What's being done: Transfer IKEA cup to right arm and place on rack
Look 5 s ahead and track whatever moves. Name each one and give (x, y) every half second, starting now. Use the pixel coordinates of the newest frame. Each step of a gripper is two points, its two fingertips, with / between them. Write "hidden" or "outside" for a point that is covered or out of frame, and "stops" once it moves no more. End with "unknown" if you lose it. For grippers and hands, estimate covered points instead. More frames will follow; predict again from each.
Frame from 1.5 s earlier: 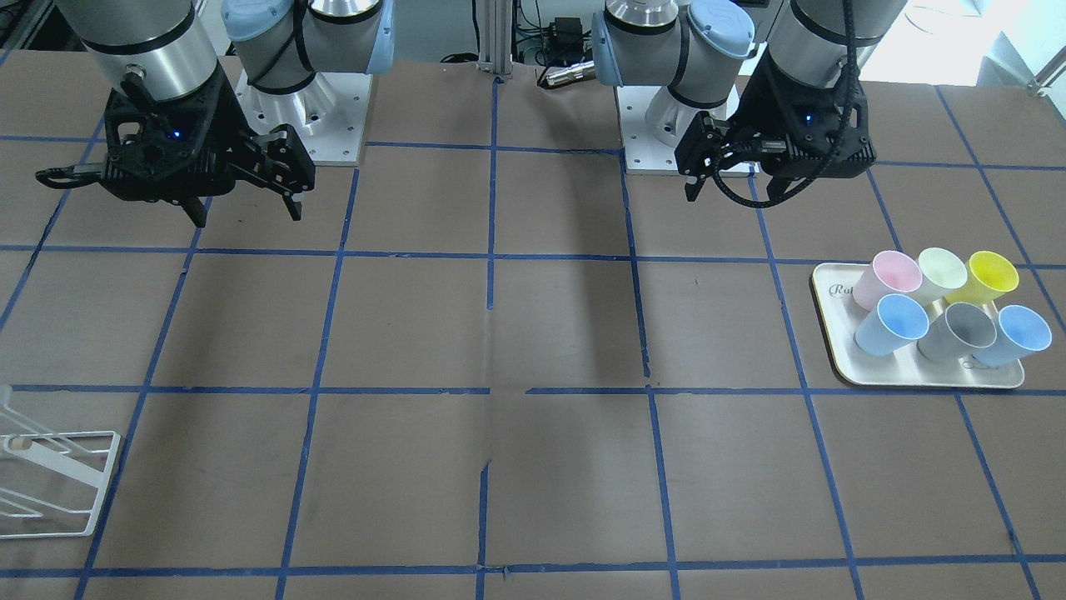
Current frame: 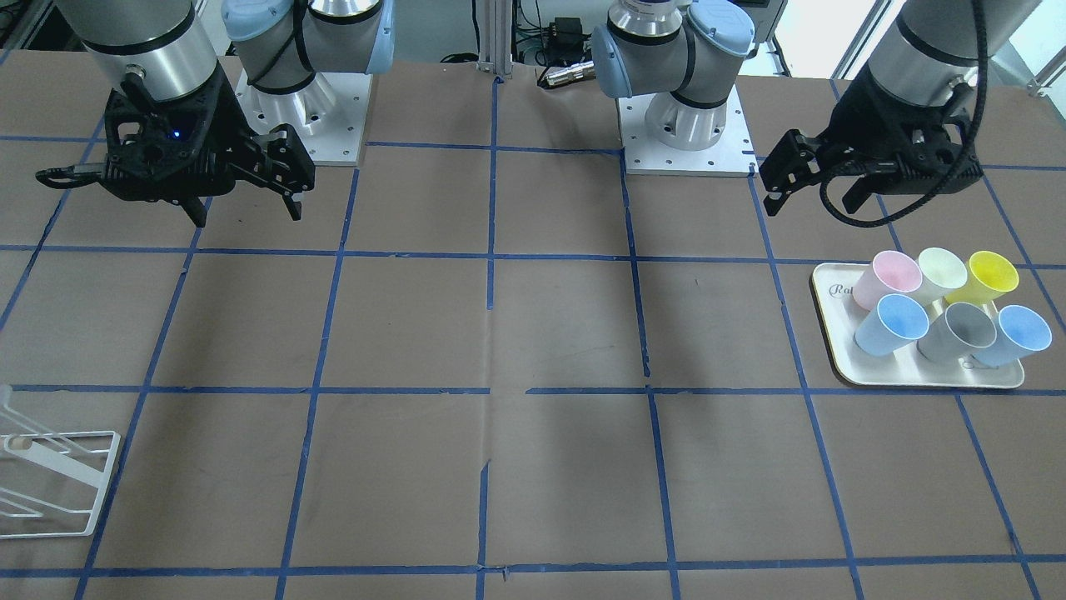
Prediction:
light blue cup: (891, 323) (891, 323) (891, 323) (891, 323) (891, 323) (891, 323) (891, 323) (891, 323) (891, 323) (891, 323) (843, 311)
robot's left gripper: (842, 209)/(771, 211) (914, 225)/(843, 217) (970, 260)/(901, 244) (981, 293)/(916, 268) (972, 316)/(914, 287) (962, 333)/(914, 309) (952, 346)/(906, 322) (944, 347)/(901, 322) (931, 350)/(893, 326) (908, 341)/(906, 340) (901, 344)/(900, 343)

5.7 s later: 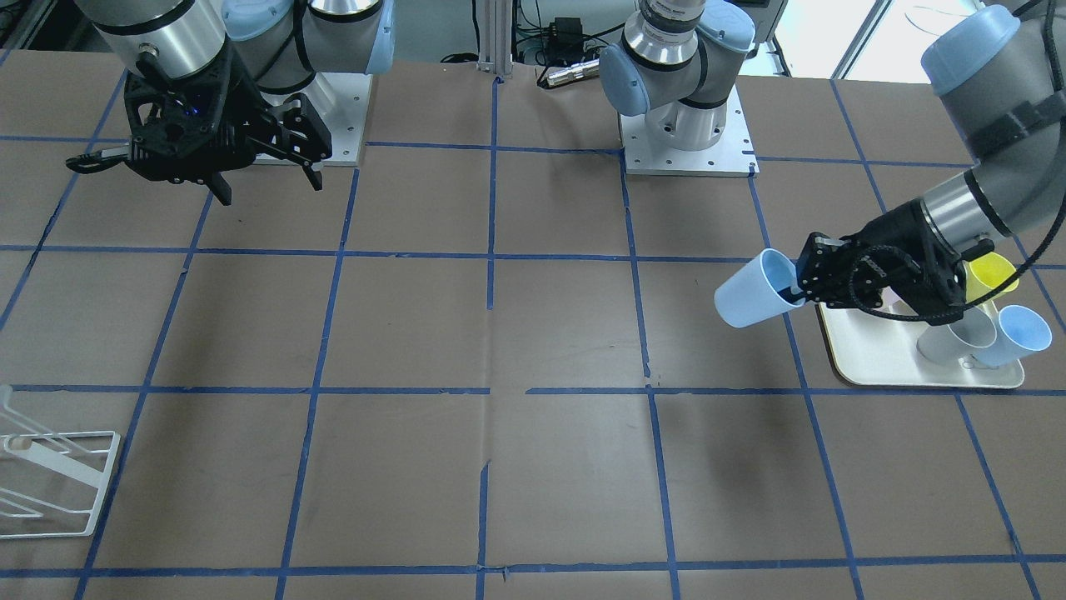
light blue cup: (756, 288) (670, 241) (587, 203) (511, 189) (476, 181) (462, 178) stops
robot's left gripper: (776, 304)/(775, 303) (683, 248)/(682, 247) (582, 222)/(582, 221) (507, 209)/(507, 207) (479, 202)/(479, 201) (468, 197)/(468, 196) stops
robot's right gripper: (313, 187)/(230, 198) (306, 185)/(222, 198) (279, 187)/(194, 196) (283, 182)/(202, 215) (306, 177)/(243, 240) (317, 161)/(271, 238) (348, 144)/(313, 221) (396, 144)/(375, 222) (411, 133)/(401, 218) (415, 121)/(412, 204) (412, 125)/(412, 207)

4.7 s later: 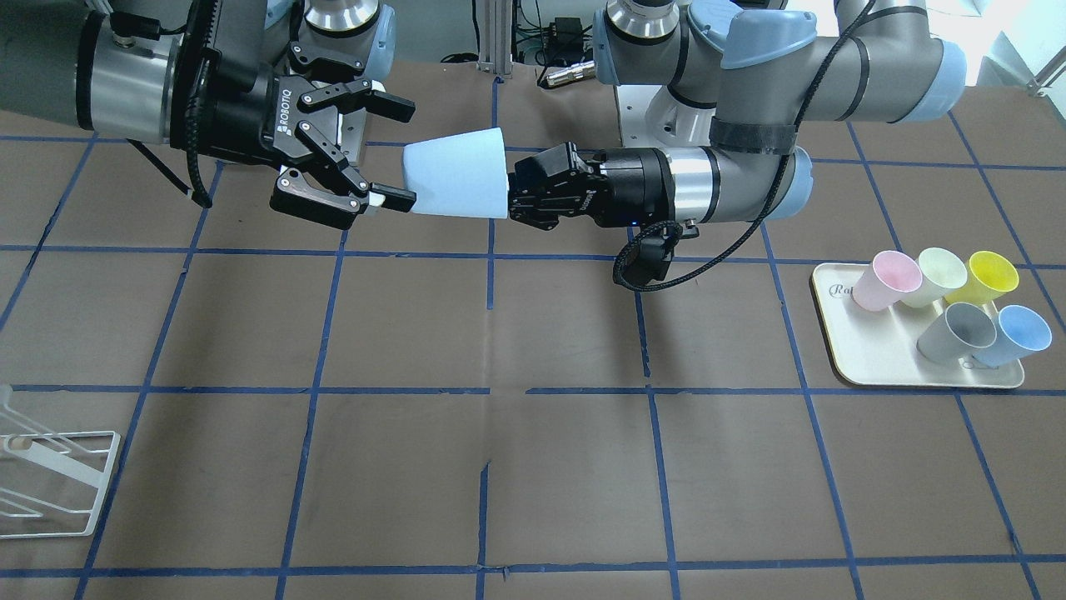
light blue cup: (456, 173) (456, 173) (456, 173) (458, 175) (461, 176) (464, 178) (455, 178) (399, 184) (253, 204) (107, 224) (58, 251)
robot's left gripper: (463, 194)/(463, 192) (464, 194)/(464, 193) (464, 193)/(464, 192) (465, 194)/(465, 193) (465, 195)/(465, 194) (467, 198)/(468, 193) (482, 215)/(488, 178) (517, 227)/(525, 188) (588, 224)/(582, 188) (704, 244)/(661, 224) (802, 217)/(739, 212)
robot's right gripper: (413, 119)/(412, 201) (414, 136)/(414, 219) (438, 140)/(442, 222) (446, 153)/(452, 234) (454, 158)/(458, 222) (455, 155)/(460, 216) (454, 151)/(457, 211) (423, 155)/(422, 216) (311, 167)/(301, 227) (122, 189)/(101, 245) (18, 216)/outside

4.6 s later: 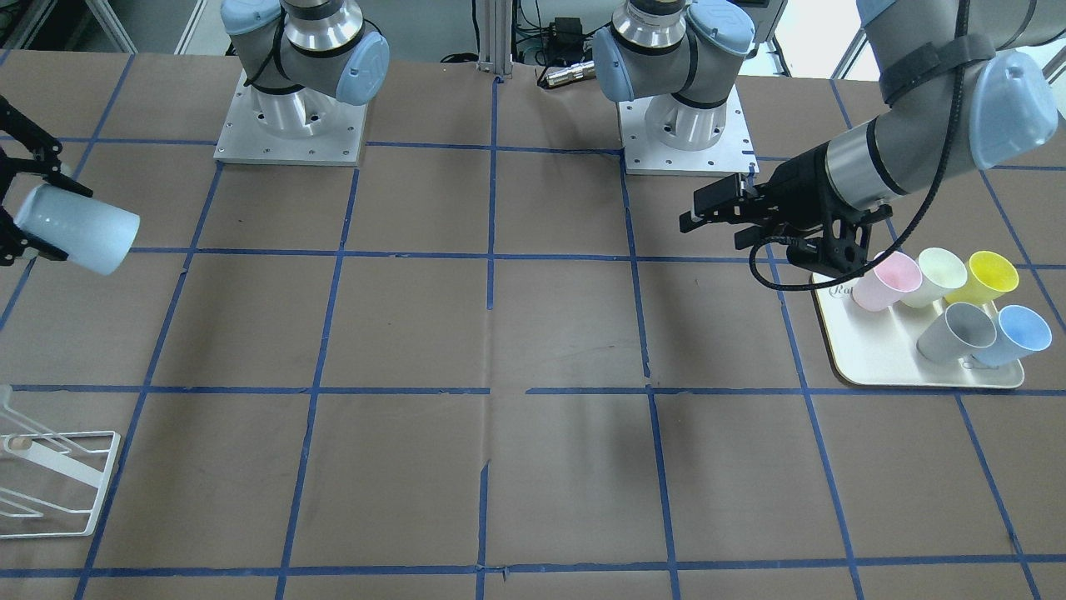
light blue cup: (78, 228) (53, 257) (27, 286) (2, 315) (3, 343) (6, 370) (11, 388) (17, 396) (24, 402) (30, 405) (33, 403)
robot's left gripper: (728, 242)/(679, 226) (812, 211)/(746, 208) (760, 200)/(690, 206) (745, 194)/(675, 199) (759, 192)/(688, 200) (772, 206)/(700, 215) (771, 211)/(699, 220) stops
robot's right gripper: (92, 194)/(69, 249) (13, 220)/outside outside outside outside outside outside (13, 358)/outside (10, 355)/outside (42, 313)/outside (264, 229)/(194, 298)

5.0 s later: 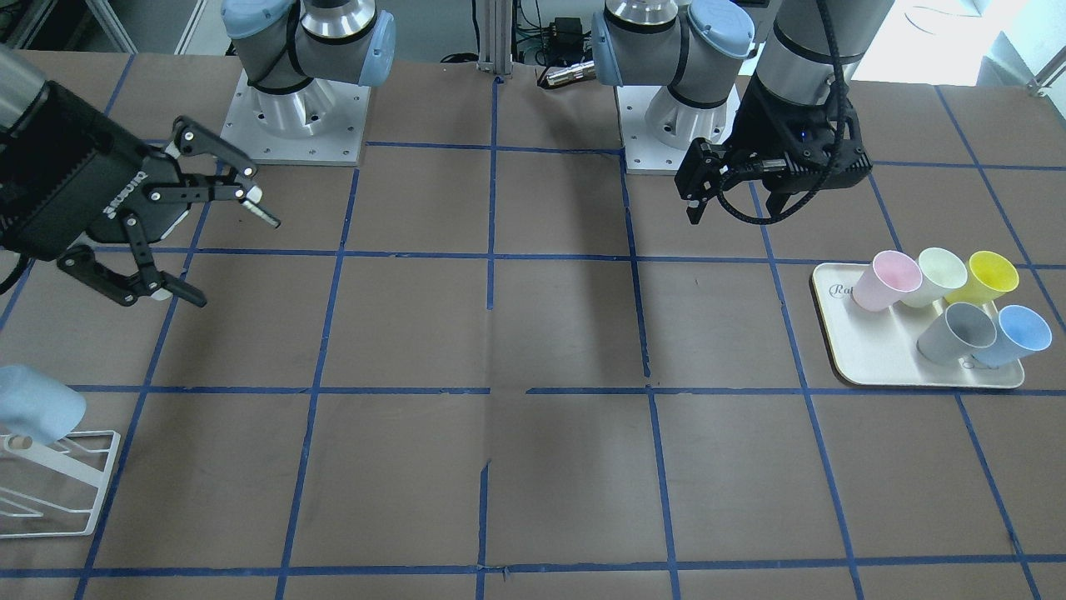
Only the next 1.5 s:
robot's right gripper: (268, 226)/(199, 295) (255, 215)/(171, 254) (265, 259)/(177, 269) (270, 265)/(182, 269)

